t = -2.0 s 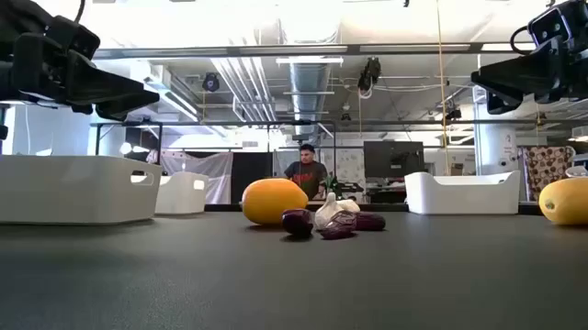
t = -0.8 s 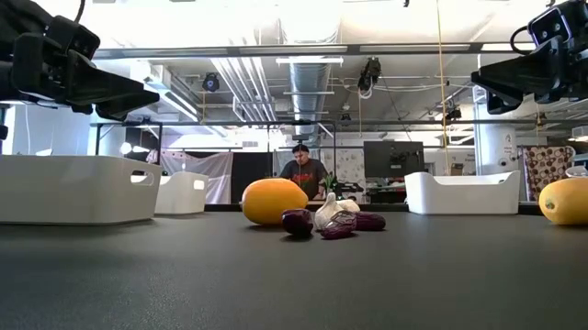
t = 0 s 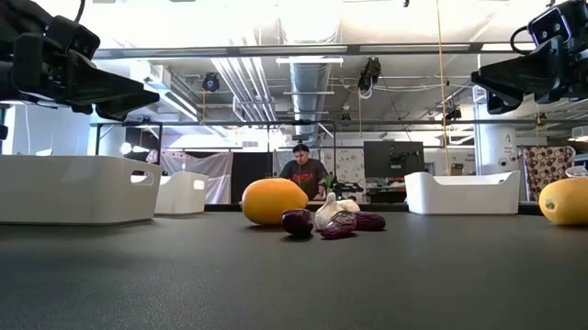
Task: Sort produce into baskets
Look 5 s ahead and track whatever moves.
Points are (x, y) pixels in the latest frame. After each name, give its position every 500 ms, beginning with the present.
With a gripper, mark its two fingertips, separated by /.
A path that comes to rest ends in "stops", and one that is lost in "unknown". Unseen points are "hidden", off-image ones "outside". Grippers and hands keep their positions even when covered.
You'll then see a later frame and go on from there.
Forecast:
orange mango: (275, 202) (275, 202) (275, 202) (275, 202) (275, 202) (275, 202) (275, 202) (275, 202) (270, 202) (236, 178) (183, 138)
left gripper: (159, 95)/(159, 98) (159, 95)/(159, 98) (159, 87)/(160, 93) (157, 48)/(165, 67) (156, 8)/(171, 40) (215, 53)/(214, 76) (259, 94)/(246, 112) (286, 146)/(266, 155) (287, 194)/(269, 194) (251, 188)/(234, 183) (196, 152)/(179, 143)

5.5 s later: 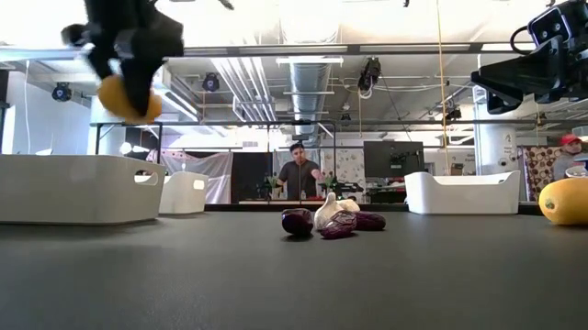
left gripper: (142, 115)/(124, 103) (74, 174)/(103, 172) (60, 188)/(98, 189) (69, 175)/(121, 180) (150, 115)/(191, 117) (123, 92)/(142, 79) outside outside outside outside outside

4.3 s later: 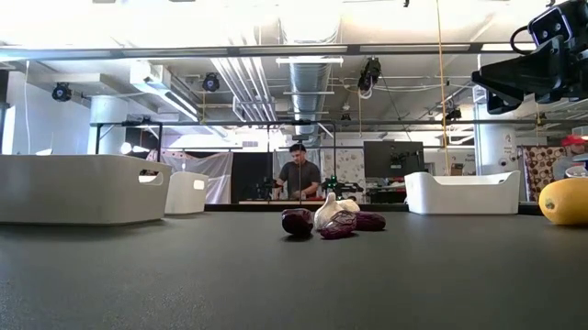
long purple vegetable: hidden hidden (18, 110) (97, 115) (154, 134) (164, 159) (163, 169) (159, 176) (158, 182) stops
left gripper: outside outside (41, 124)/(62, 124) (126, 125)/(139, 125) (179, 140)/(187, 141) (173, 163)/(183, 164) (173, 173)/(183, 175) (176, 181)/(185, 182) (183, 183)/(194, 185) (212, 142)/(224, 139) (244, 155)/(250, 150)

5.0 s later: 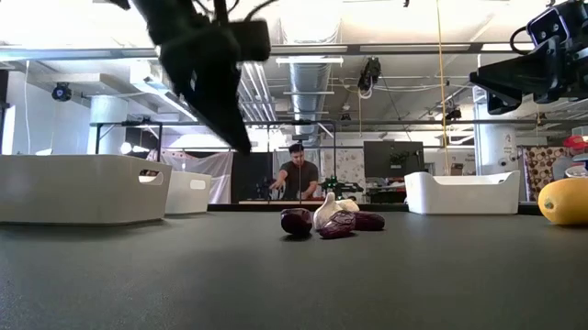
dark purple vegetable: (297, 222) hidden hidden hidden (309, 199) (274, 138) (205, 154) hidden hidden hidden hidden
white garlic bulb: (330, 214) (331, 214) (332, 214) (333, 214) (343, 213) stops
left gripper: (244, 155)/(250, 150) (266, 182)/(260, 177) (288, 210)/(270, 204) (310, 237)/(280, 231) (317, 211)/(305, 208) (283, 148)/(272, 148) (207, 167)/(201, 166) (200, 179)/(185, 178) (193, 190)/(169, 189) (188, 167)/(167, 166) (254, 84)/(233, 93)

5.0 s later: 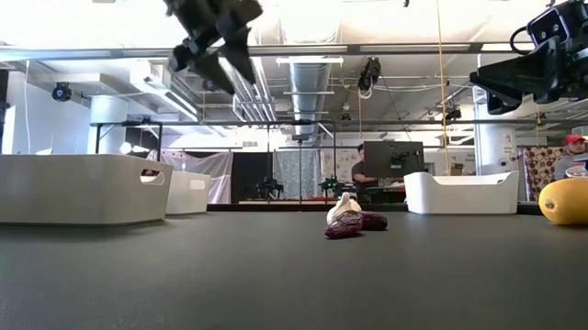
left gripper: (254, 84)/(233, 93) (313, 103)/(285, 118) (330, 168)/(298, 172) (346, 233)/(311, 226) (352, 238)/(318, 232) (345, 237)/(325, 233) (300, 170)/(286, 167) (232, 102)/(224, 101) (188, 171)/(182, 169) (183, 193)/(164, 191) (224, 170)/(201, 169)

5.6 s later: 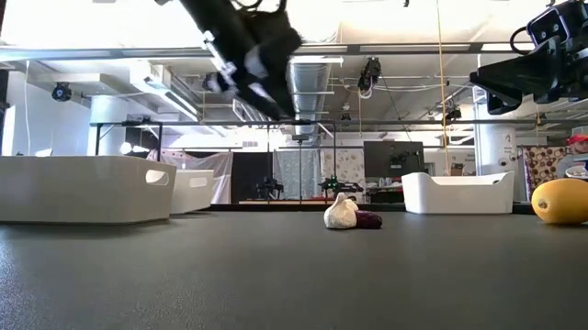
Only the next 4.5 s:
small purple vegetable: (364, 219) (364, 219) (363, 219) (363, 219) (364, 205) hidden hidden hidden hidden hidden
white garlic bulb: (340, 214) (340, 214) (336, 214) (329, 214) stops
left gripper: (295, 118)/(278, 120) (348, 168)/(328, 165) (377, 211)/(356, 206) (373, 225)/(358, 224) (372, 212)/(359, 210) (272, 120)/(261, 119) (151, 168)/(144, 168) (152, 197)/(140, 196) (160, 201)/(137, 199) (151, 195)/(120, 190)

